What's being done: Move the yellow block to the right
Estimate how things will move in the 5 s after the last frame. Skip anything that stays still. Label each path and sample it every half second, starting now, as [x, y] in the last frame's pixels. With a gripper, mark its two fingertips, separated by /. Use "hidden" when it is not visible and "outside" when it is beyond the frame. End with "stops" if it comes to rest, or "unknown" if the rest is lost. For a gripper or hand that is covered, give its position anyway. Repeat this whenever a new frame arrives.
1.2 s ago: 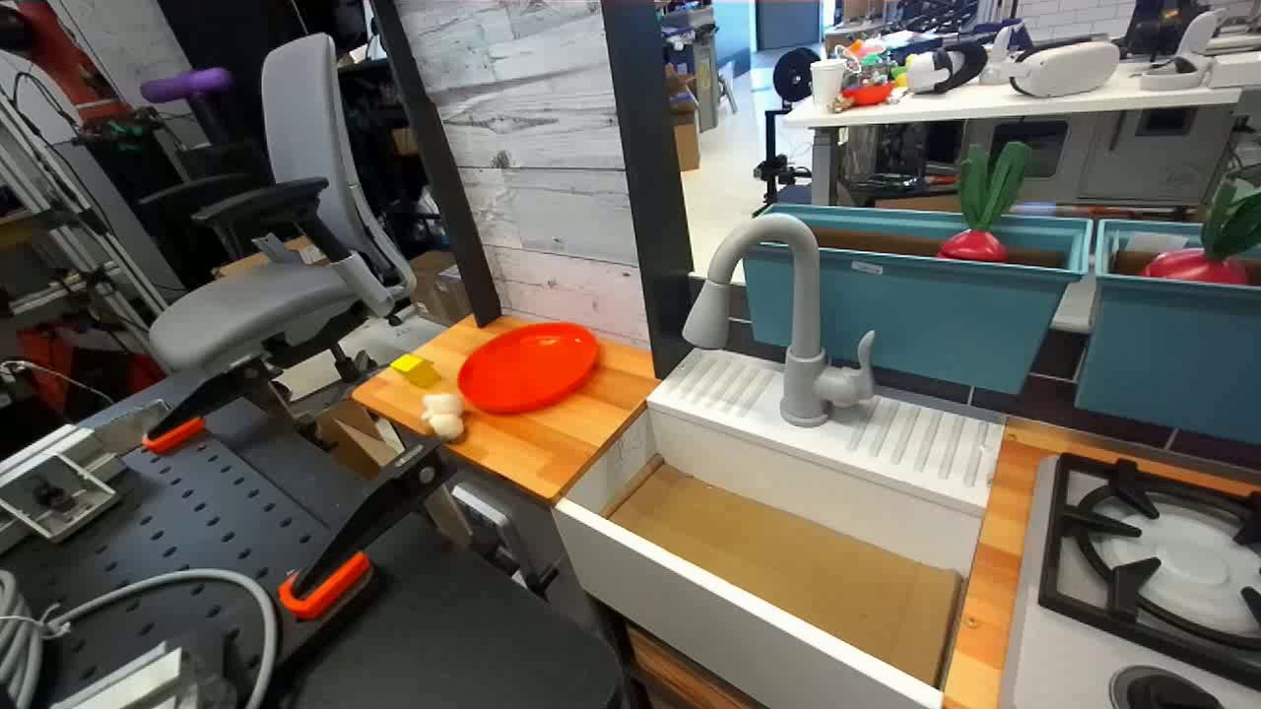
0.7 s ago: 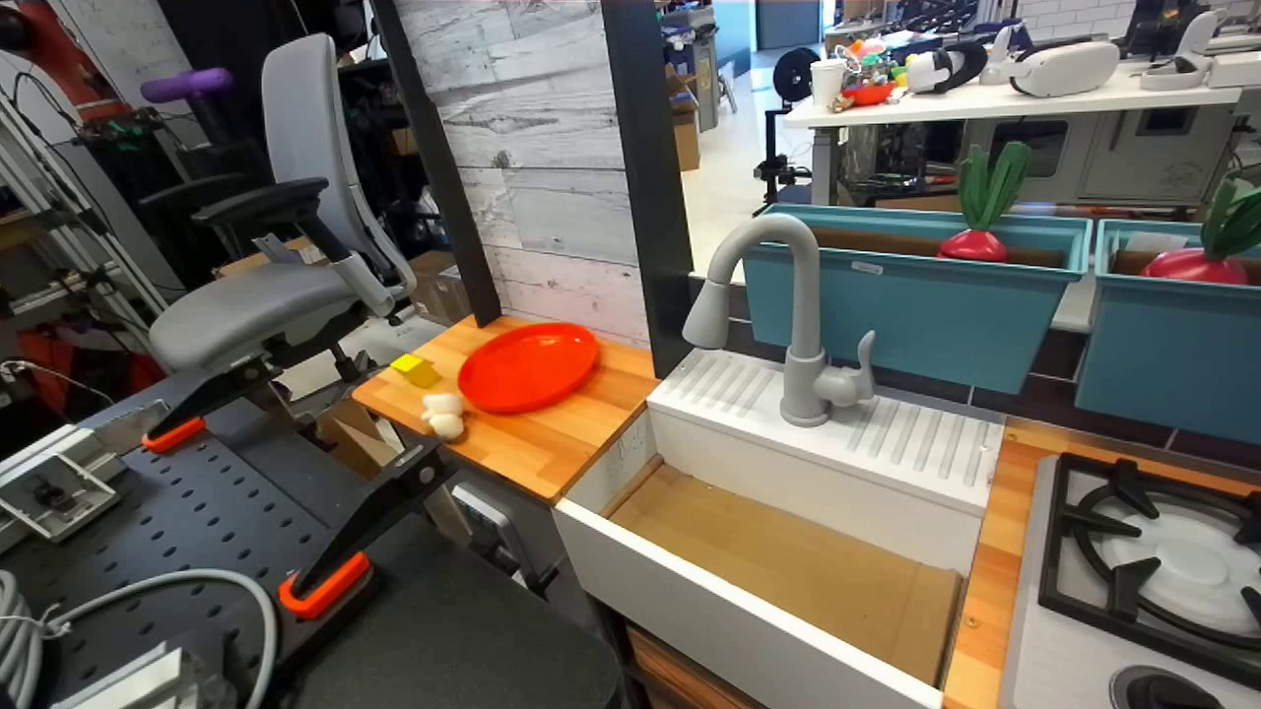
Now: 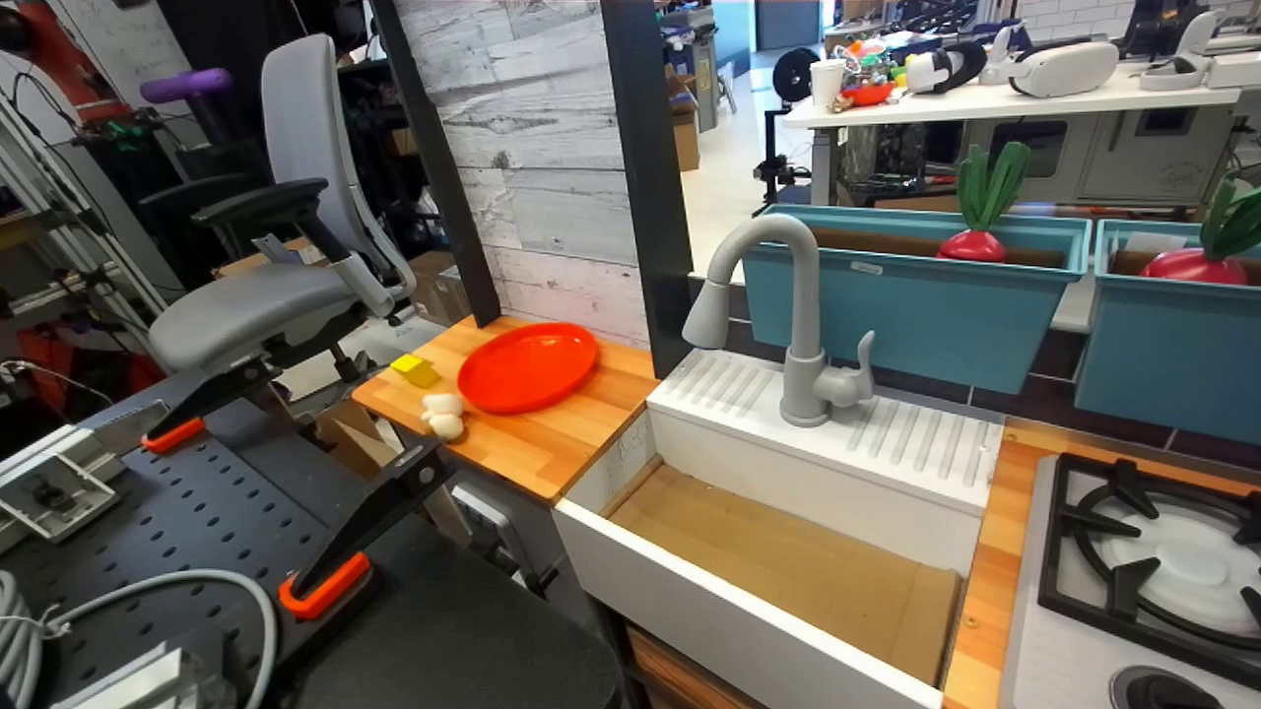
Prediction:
yellow block: [416, 370] [416, 370] [416, 370] [416, 370] [416, 370] [412, 355] [407, 337] [425, 298] [470, 291] [518, 341] [545, 388]
gripper: outside [309, 163]/[250, 179] [366, 284]/[315, 275] [413, 347]/[373, 330] [428, 371]/[389, 354] [427, 385]/[406, 376] [422, 363]/[402, 356] [431, 302]/[409, 297] [485, 303]/[463, 296] [538, 358]/[514, 345] [554, 416]/[531, 401]

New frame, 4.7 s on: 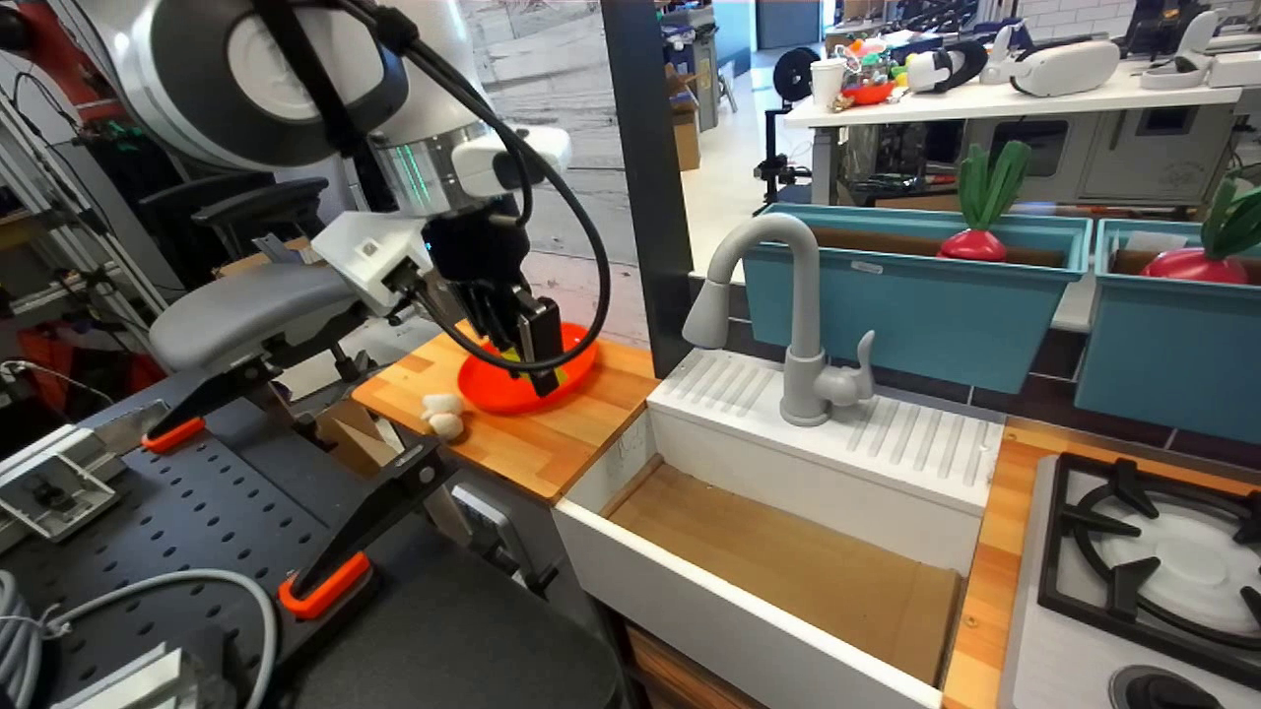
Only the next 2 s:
yellow block: [536, 370] [553, 403] [571, 415] [580, 418] [581, 418]
gripper: [547, 390]/[523, 375] [564, 425]/[541, 410] [583, 434]/[559, 420] [594, 438]/[567, 422] [608, 416]/[559, 391]

